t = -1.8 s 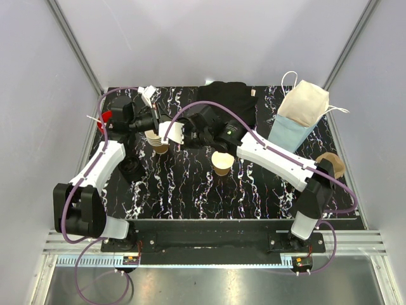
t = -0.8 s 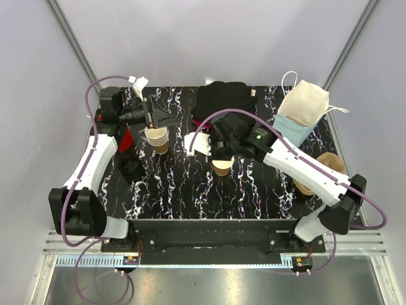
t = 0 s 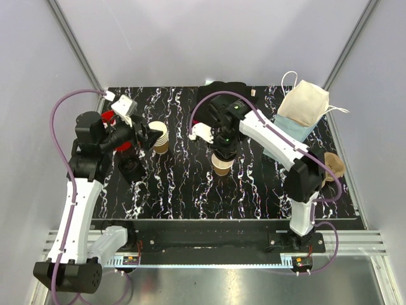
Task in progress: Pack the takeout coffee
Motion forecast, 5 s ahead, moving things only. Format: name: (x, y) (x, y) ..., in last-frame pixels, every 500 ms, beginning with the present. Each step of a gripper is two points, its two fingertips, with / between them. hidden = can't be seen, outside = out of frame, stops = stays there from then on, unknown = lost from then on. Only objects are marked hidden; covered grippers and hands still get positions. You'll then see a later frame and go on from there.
robot's left gripper: (144, 118)/(162, 131) (140, 124)/(159, 136) (139, 125)/(158, 136) (139, 125)/(158, 136) (138, 126)/(157, 136) (138, 126)/(157, 136) (138, 125)/(157, 135) (144, 127)/(161, 137) (186, 138)/(198, 152) (199, 139)/(211, 149) (206, 144)/(218, 151)
robot's right gripper: (226, 156)/(226, 156) (224, 161)/(224, 161) (224, 165)/(224, 165) (224, 165)/(224, 165) (223, 164)/(223, 164) (222, 162)/(222, 162) (222, 165)/(222, 160) (225, 155)/(231, 131) (242, 163)/(254, 147) (238, 152)/(249, 142) (235, 154)/(245, 145)

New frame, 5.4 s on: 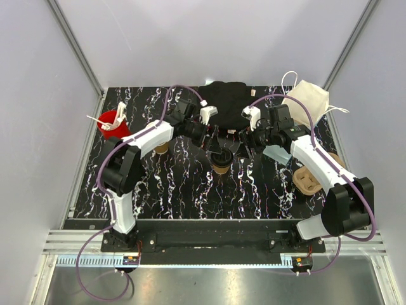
robot's left gripper: (211, 146)/(222, 152) (213, 149)/(222, 154) (215, 153)/(221, 156) (216, 154)/(221, 158) stops
robot's right gripper: (235, 155)/(245, 147) (236, 156)/(244, 148) (236, 154)/(242, 149) (230, 151)/(234, 149) (230, 150)/(232, 149) (229, 152)/(232, 151) (229, 153)/(231, 152) (228, 154)/(230, 153) (230, 154)/(236, 151) (232, 164)/(236, 161) (231, 167)/(235, 164)

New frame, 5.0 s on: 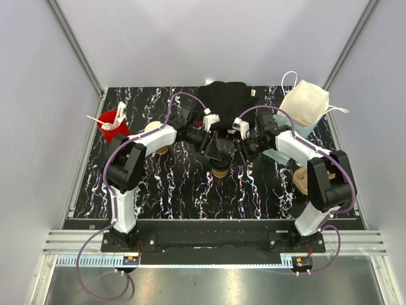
robot's left gripper: (215, 156)/(220, 159) (215, 156)/(220, 159) (215, 156)/(220, 160) (215, 156)/(219, 159) (212, 156)/(218, 159) (210, 156)/(218, 159) (209, 152)/(218, 155) (199, 151)/(208, 153) (200, 154)/(208, 156) (202, 157)/(208, 158) (205, 159)/(208, 160)
robot's right gripper: (231, 167)/(235, 164) (230, 167)/(234, 165) (230, 166)/(233, 165) (229, 166)/(234, 164) (225, 153)/(234, 149) (223, 155)/(233, 152) (220, 157)/(230, 154) (219, 159)/(226, 157) stops

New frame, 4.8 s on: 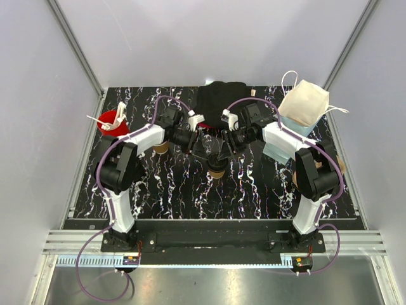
robot's left gripper: (204, 158)/(208, 159) (204, 159)/(209, 160) (201, 150)/(206, 153) (202, 167)/(206, 170) (203, 167)/(208, 170) (204, 169)/(209, 171) (199, 156)/(206, 159) (194, 147)/(203, 152) (178, 129)/(190, 137) (151, 120)/(167, 133) (138, 133)/(156, 144)
robot's right gripper: (219, 159)/(224, 157) (219, 159)/(224, 157) (218, 161)/(222, 159) (218, 161)/(222, 159) (218, 161)/(222, 159) (218, 160)/(223, 158) (219, 160)/(224, 158) (220, 156)/(230, 151) (224, 147)/(235, 132) (229, 167)/(232, 147) (223, 172)/(223, 152)

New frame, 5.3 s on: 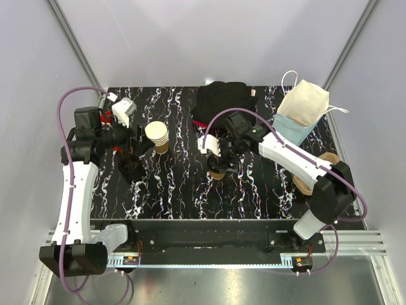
black cup lid: (218, 162) (218, 162) (218, 162) (218, 162) (218, 161) (219, 161) hidden hidden (304, 75) (317, 84) hidden
robot's left gripper: (137, 134)/(154, 144) (136, 135)/(153, 144) (137, 134)/(153, 144) (137, 136)/(153, 144) (136, 135)/(152, 144) (137, 136)/(152, 144) (138, 136)/(153, 144) (152, 139)/(166, 151) (156, 140)/(169, 153) stops
robot's right gripper: (222, 173)/(220, 156) (218, 171)/(217, 161) (219, 171)/(218, 163) (220, 172)/(219, 166) (219, 170)/(219, 169) (219, 167)/(219, 167) (221, 141)/(221, 141) (253, 99)/(253, 99) (299, 80)/(299, 80) (304, 93)/(304, 93) (293, 109)/(293, 109)

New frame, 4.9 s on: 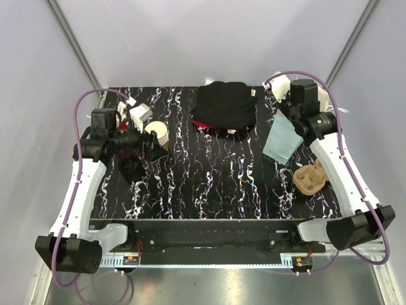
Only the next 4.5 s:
brown paper coffee cup: hidden hidden (295, 125) (273, 129) (250, 133) (227, 137) (205, 145) (211, 143) (227, 125) (227, 131)
black cup lid: hidden hidden (295, 118) (273, 124) (250, 128) (226, 132) (204, 141) (210, 136) (228, 119) (228, 125)
light blue paper bag: (297, 121) (296, 123) (289, 130) (272, 136) (254, 140) (234, 142) (211, 150) stops
robot's right gripper: (295, 106)/(295, 106) (285, 117)/(285, 117) (278, 121)/(278, 121) (265, 129)/(265, 129) (241, 135)/(241, 135) (218, 138)/(218, 138) (197, 150)/(197, 150) (205, 142)/(205, 142) (224, 124)/(224, 124) (224, 126)/(224, 126)

